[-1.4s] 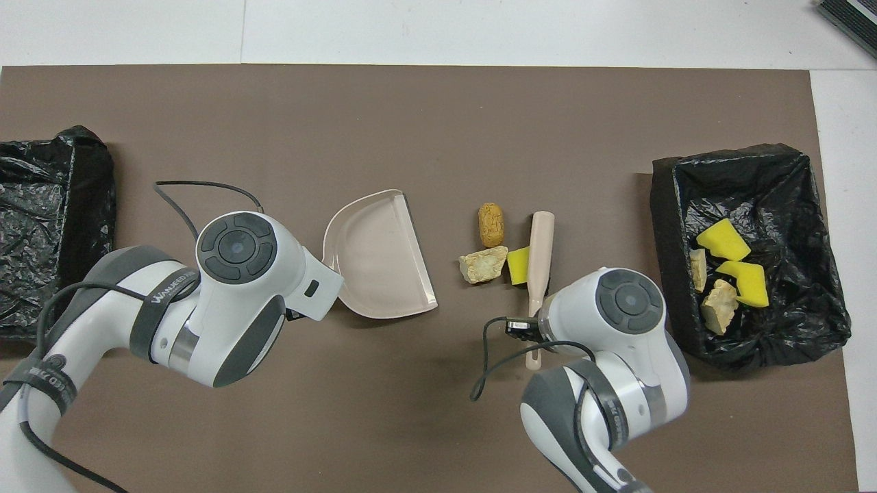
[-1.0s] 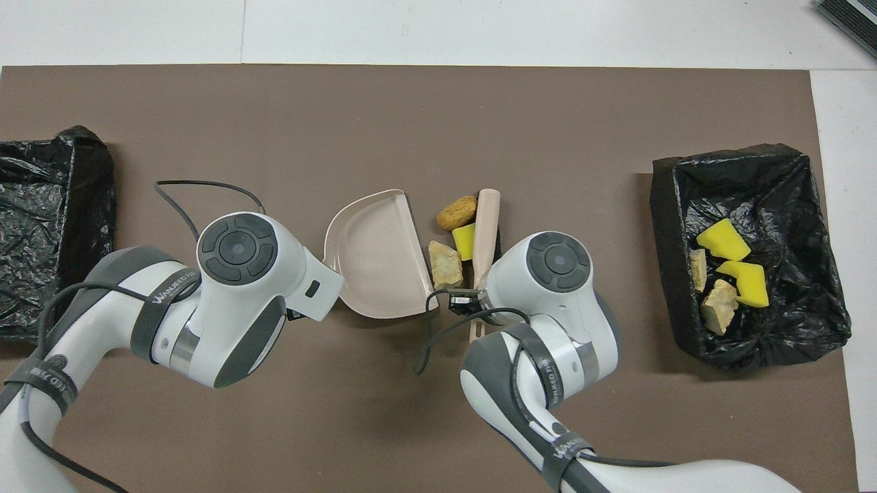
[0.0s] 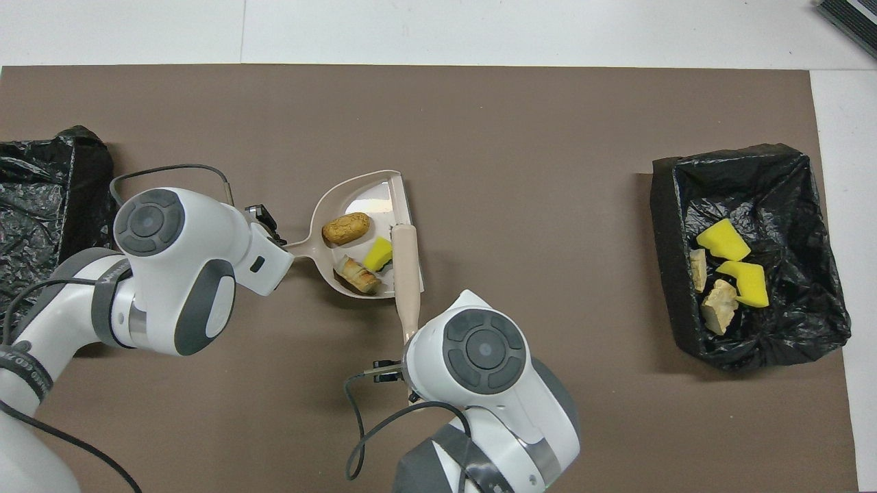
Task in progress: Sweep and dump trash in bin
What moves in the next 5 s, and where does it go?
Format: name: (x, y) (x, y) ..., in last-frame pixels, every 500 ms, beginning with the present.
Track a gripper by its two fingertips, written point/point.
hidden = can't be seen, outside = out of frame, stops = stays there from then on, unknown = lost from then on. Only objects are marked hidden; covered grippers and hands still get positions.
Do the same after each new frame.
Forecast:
beige dustpan: (354, 238) (340, 230) (290, 212) (178, 207) (55, 235) (11, 251) hidden hidden hidden (66, 193) (204, 179)
beige hand brush: (408, 301) (446, 305) (443, 353) (398, 408) (380, 430) (374, 428) (367, 418) (360, 405) stops
brown potato-like piece: (347, 227) (327, 219) (277, 202) (171, 196) (44, 219) hidden (7, 204) (10, 197) (10, 197) hidden hidden
yellow sponge piece: (380, 253) (373, 240) (325, 223) (216, 215) (88, 238) (17, 247) (26, 238) stops
tan bread-like chunk: (358, 274) (343, 261) (293, 246) (183, 241) (54, 267) hidden (4, 245) stops
robot's left gripper: (281, 259)/(278, 243) (263, 252)/(260, 236) (204, 235)/(202, 218) (81, 223)/(81, 204) outside outside outside outside outside outside (143, 233)/(128, 221)
robot's right gripper: (423, 368)/(407, 370) (460, 373)/(443, 374) (461, 409)/(445, 411) (399, 480)/(383, 481) (391, 485)/(376, 486) (386, 483)/(370, 483) (376, 476)/(361, 477) (378, 467)/(355, 469) (403, 404)/(349, 406) (510, 279)/(456, 268) (629, 196)/(569, 182)

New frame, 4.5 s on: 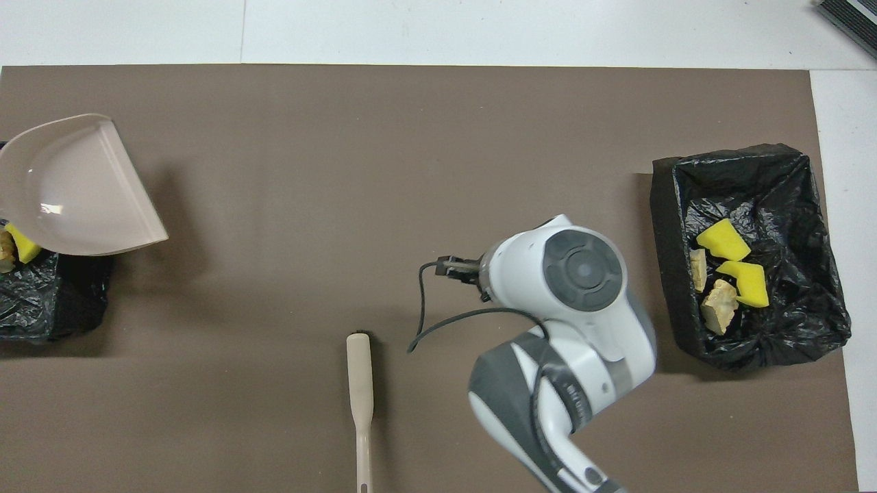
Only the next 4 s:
beige dustpan: (66, 193) (203, 179) (319, 185) (372, 203) stops
robot's left gripper: outside (143, 233)/(127, 221) (316, 245)/(299, 241) (380, 265)/(361, 266) (336, 224)/(281, 230) (197, 205)/(134, 204) (102, 243)/(28, 234) (82, 252)/(7, 244) unknown
robot's right gripper: (509, 279)/(456, 268) (629, 196)/(568, 182) (754, 208)/(678, 196) (797, 261)/(712, 252) (800, 253)/(716, 249) (800, 253)/(716, 250) (819, 251)/(736, 245) (821, 251)/(737, 244) unknown

